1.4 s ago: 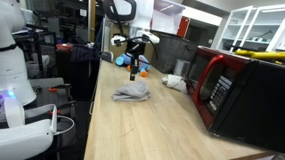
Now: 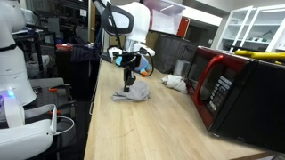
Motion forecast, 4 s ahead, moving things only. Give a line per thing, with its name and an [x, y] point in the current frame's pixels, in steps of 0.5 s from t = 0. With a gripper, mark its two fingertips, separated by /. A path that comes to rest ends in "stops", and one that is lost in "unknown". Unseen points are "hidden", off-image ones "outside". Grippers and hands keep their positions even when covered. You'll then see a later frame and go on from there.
gripper: [127, 92]/[127, 92] [137, 85]/[136, 85] [146, 95]/[146, 95] [157, 100]/[157, 100] [158, 94]/[158, 94] [151, 83]/[151, 79] [146, 73]/[144, 66] [144, 65]/[140, 59] [150, 56]/[144, 52]

